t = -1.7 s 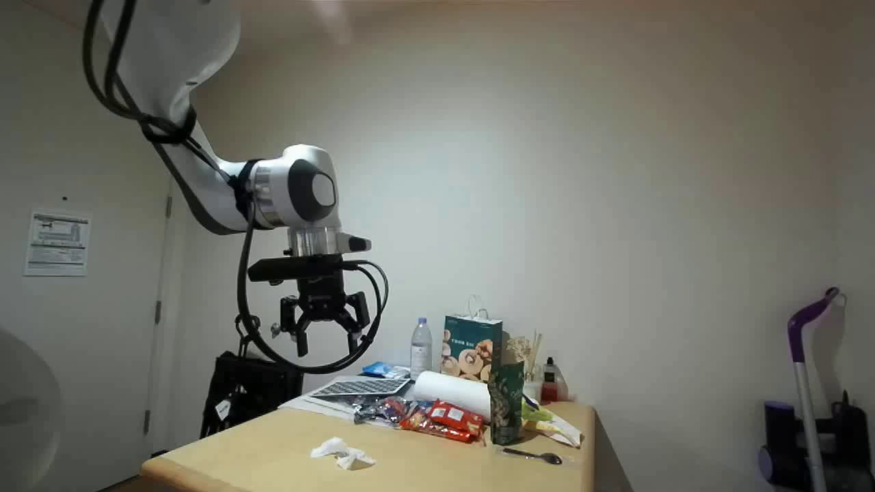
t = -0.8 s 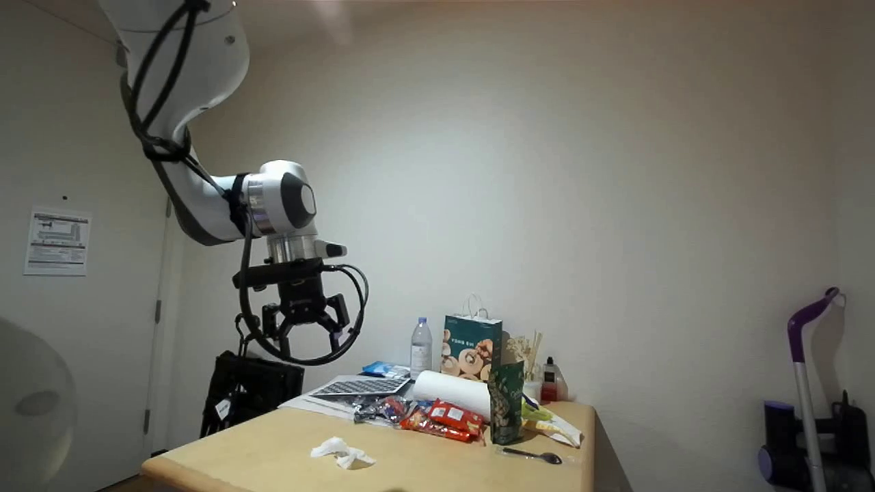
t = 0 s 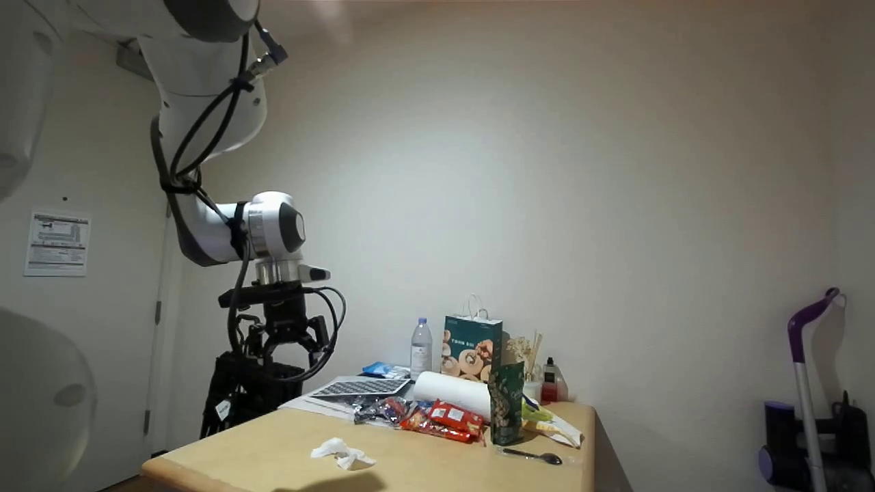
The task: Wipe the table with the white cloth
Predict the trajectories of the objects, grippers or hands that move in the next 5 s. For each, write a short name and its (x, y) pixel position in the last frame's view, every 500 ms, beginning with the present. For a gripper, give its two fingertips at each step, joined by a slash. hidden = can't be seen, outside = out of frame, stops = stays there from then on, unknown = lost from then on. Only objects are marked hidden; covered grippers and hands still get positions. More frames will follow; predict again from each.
gripper: (313, 372)/(271, 377) (311, 402)/(271, 404) (313, 403)/(273, 405) (317, 418)/(275, 424) (318, 421)/(278, 426) (324, 432)/(283, 438) (332, 425)/(295, 430) (370, 419)/(340, 421) (345, 428)/(317, 431) (343, 433)/(313, 437) (345, 447)/(317, 451)

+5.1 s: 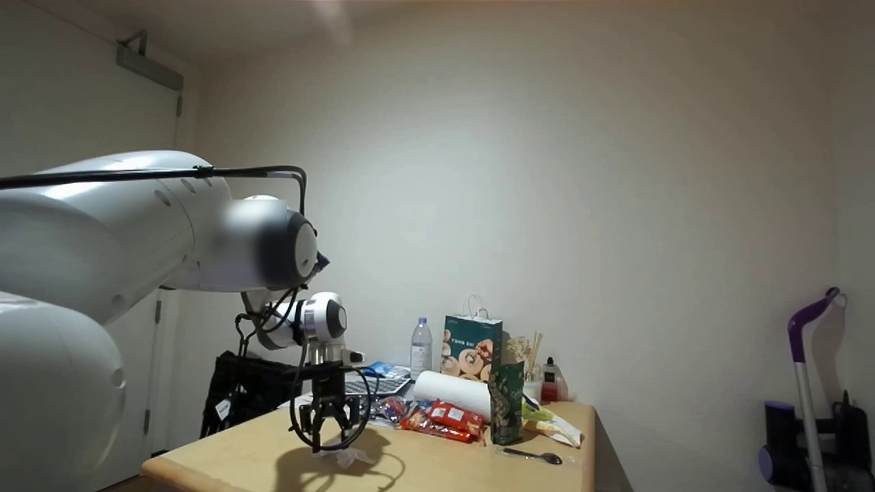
gripper: (344, 448)/(318, 452) (338, 447)/(329, 449) (337, 446)/(327, 448) (349, 444)/(321, 450) (351, 446)/(320, 453) (343, 460)/(328, 464) (342, 457)/(326, 461) (340, 440)/(305, 450) (351, 426)/(314, 438) (350, 433)/(316, 444) (339, 445)/(322, 451)

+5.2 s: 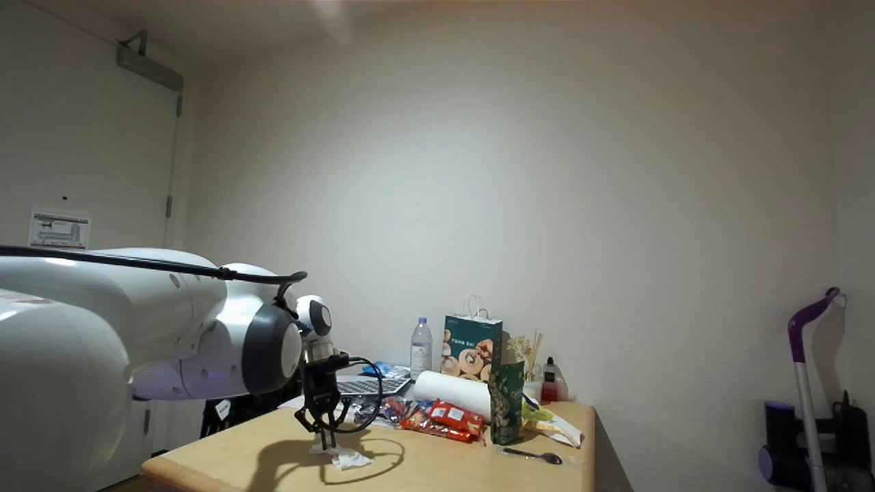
white cloth: (343, 455) (339, 455) (339, 455) (339, 456) (340, 459) (339, 467) (339, 480) (339, 485) hidden hidden hidden
gripper: (334, 447)/(326, 449) (329, 450)/(327, 450) (336, 446)/(318, 451) (349, 442)/(313, 454) (349, 457)/(327, 463) (338, 464)/(336, 465) (339, 478)/(335, 479) (336, 485)/(333, 486) outside outside outside

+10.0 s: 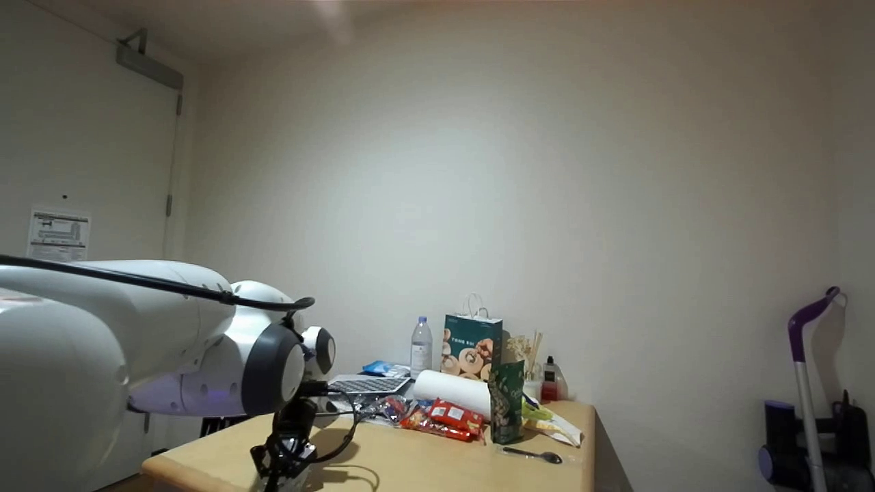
white cloth: (271, 489) (266, 489) (307, 487) (352, 485) (402, 485) (414, 489) hidden hidden hidden (509, 488) (483, 484)
gripper: outside outside outside outside outside outside outside outside outside outside (443, 491)/(441, 490)

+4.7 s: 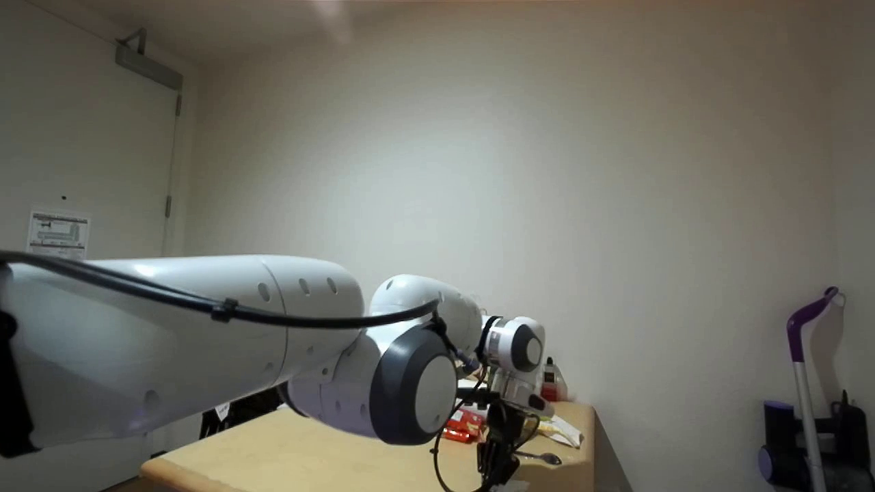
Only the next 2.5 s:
white cloth: (509, 488) (469, 483) (430, 478) (384, 469) (373, 466) (373, 465)
gripper: outside (442, 490)/(440, 490) (423, 484)/(422, 484) (369, 473)/(368, 473) (370, 469)/(366, 470) (383, 422)/(366, 422)

